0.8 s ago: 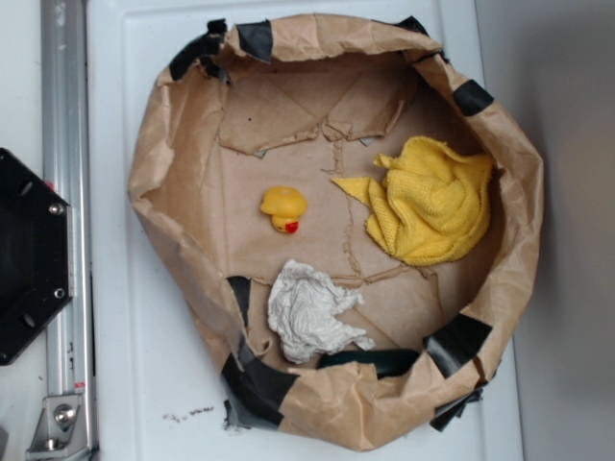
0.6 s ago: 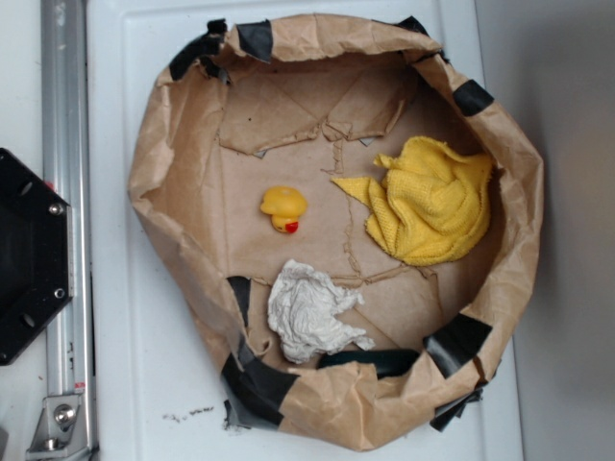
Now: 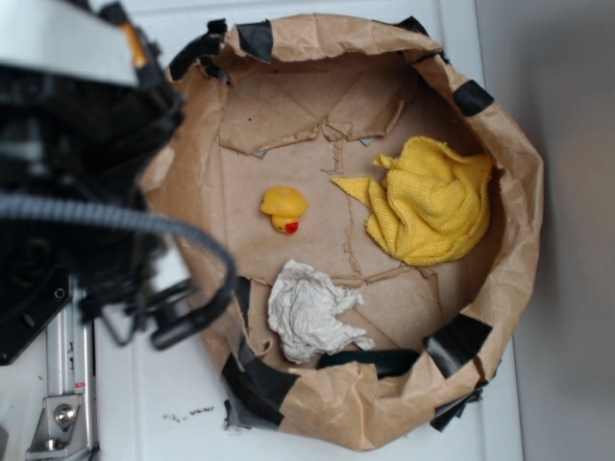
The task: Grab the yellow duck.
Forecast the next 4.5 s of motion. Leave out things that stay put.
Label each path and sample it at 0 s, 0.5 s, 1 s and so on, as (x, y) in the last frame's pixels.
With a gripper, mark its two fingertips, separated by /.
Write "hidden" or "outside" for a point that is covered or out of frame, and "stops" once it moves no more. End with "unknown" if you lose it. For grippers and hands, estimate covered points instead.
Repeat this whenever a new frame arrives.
yellow rubber duck: (283, 207) hidden (283, 207) (283, 207) (283, 207) (283, 207) (285, 216) (287, 230) (295, 214) (298, 159)
black robot gripper: (173, 261)/(115, 139) (293, 224)/(231, 135) (318, 220)/(260, 142) (313, 227)/(260, 155) (314, 236)/(263, 164) (312, 245)/(265, 173) (307, 252)/(268, 184) (300, 254)/(276, 209) (306, 236)/(286, 193) (310, 186)/(288, 133)

